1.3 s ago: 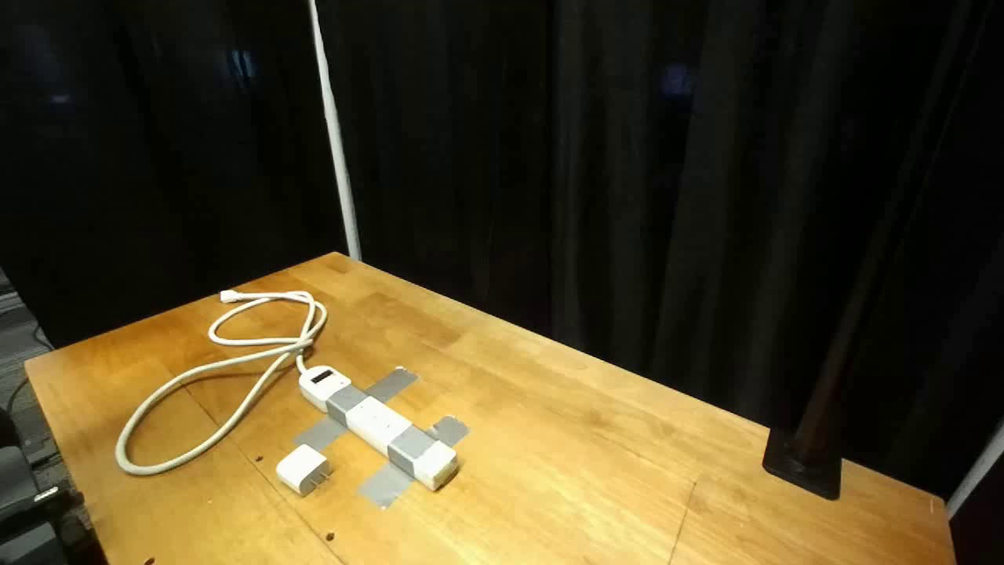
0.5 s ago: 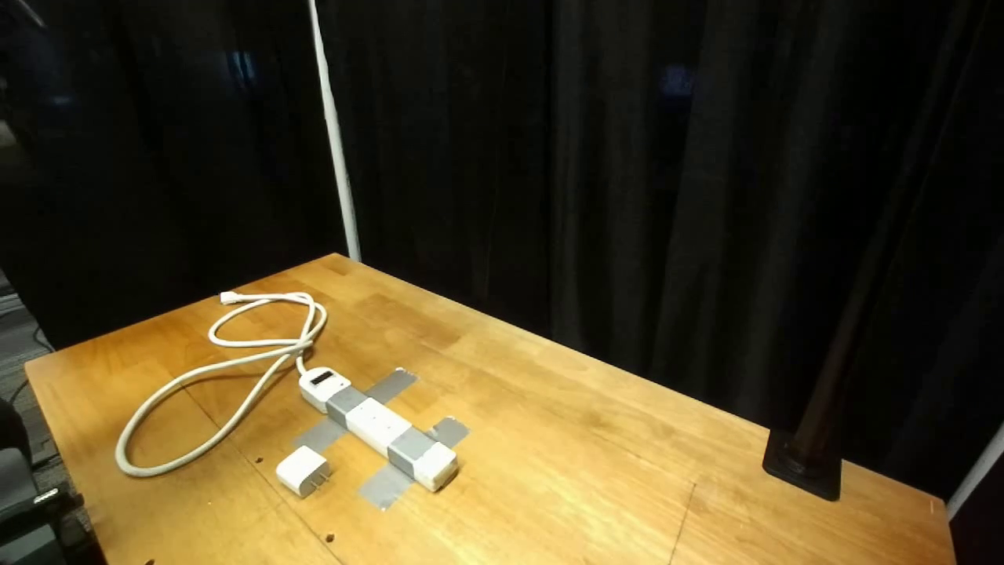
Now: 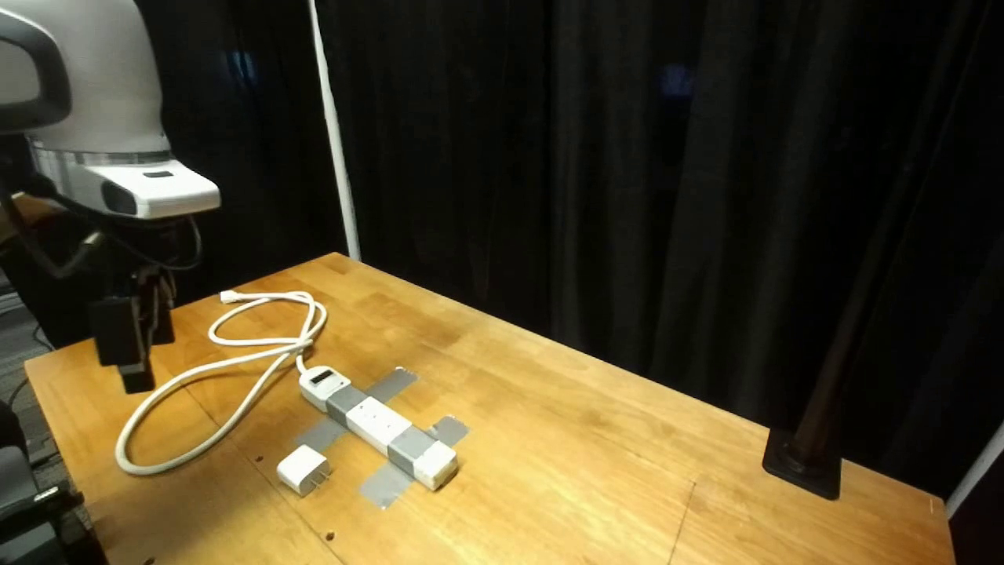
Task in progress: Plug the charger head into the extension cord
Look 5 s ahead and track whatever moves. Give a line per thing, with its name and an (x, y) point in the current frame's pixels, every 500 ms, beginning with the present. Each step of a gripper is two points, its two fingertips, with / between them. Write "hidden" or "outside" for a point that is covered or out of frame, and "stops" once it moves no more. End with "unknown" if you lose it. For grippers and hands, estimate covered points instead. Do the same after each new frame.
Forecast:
white charger head: (303, 469) (303, 469) (303, 469) (303, 468) (307, 463) (308, 459) (284, 426) (247, 382) (226, 365) (205, 350) (211, 342)
gripper: (143, 387)/(162, 344) (215, 438)/(247, 380) (229, 476)/(267, 416) (263, 504)/(298, 441) (285, 495)/(319, 438) (291, 478)/(311, 448) (275, 447)/(291, 419) (211, 394)/(226, 366) (172, 366)/(189, 336) (173, 368)/(189, 338) (164, 352)/(195, 326)

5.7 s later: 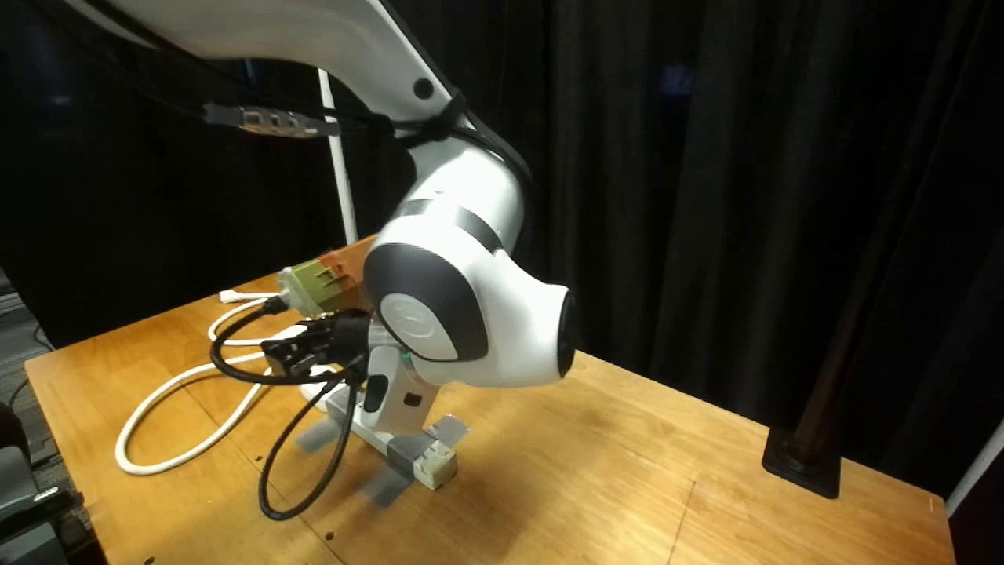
white charger head: (289, 344) (359, 338) (371, 352) (361, 378) (372, 387) (376, 392) (375, 394) (377, 396) stops
gripper: (264, 354)/(295, 336) (342, 335)/(373, 323) (346, 352)/(376, 341) (333, 386)/(360, 371) (348, 393)/(373, 376) (352, 402)/(376, 383) (352, 404)/(376, 383) (353, 406)/(377, 384) (354, 409)/(379, 387) (350, 415)/(384, 386) (337, 409)/(387, 364)

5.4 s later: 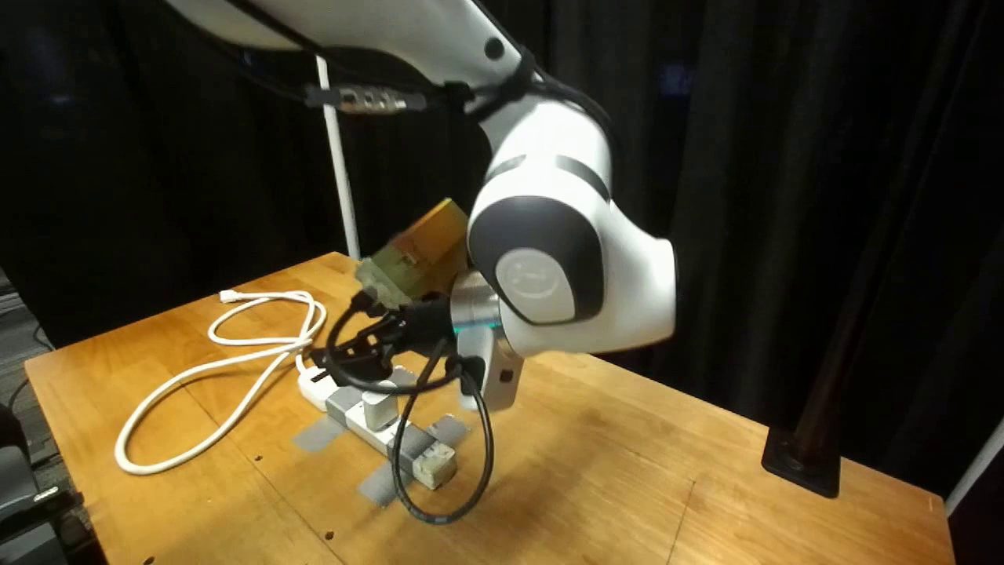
gripper: (313, 364)/(361, 317) (277, 314)/(318, 275) (283, 321)/(305, 282) (321, 309)/(324, 267) (316, 310)/(319, 267) (351, 332)/(351, 315) (377, 362)/(377, 360) (382, 383)/(382, 380) (376, 398)/(377, 395) stops

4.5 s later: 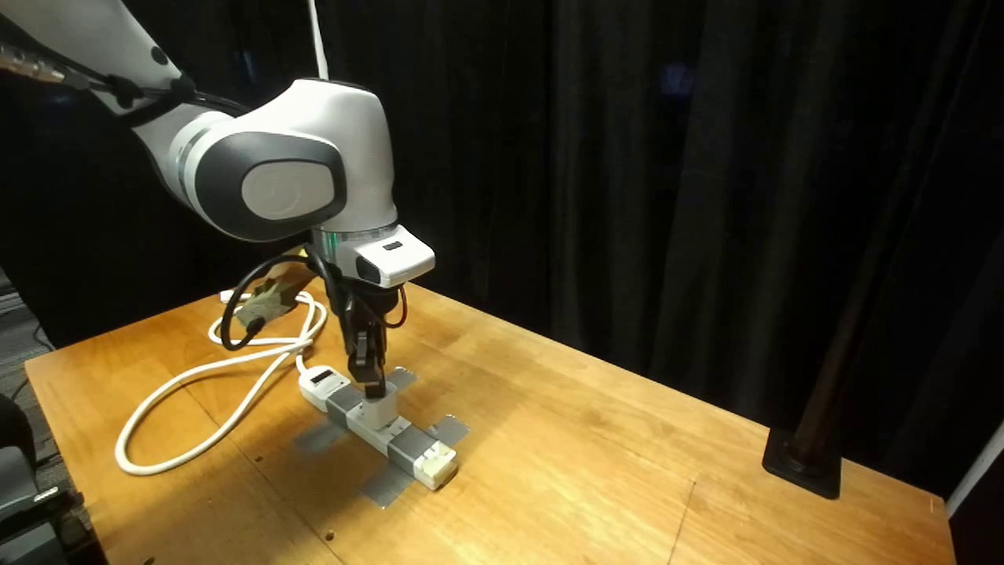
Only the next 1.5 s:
gripper: (376, 397)/(377, 393) (375, 397)/(375, 394) (376, 400)/(378, 395) (348, 392)/(359, 360)

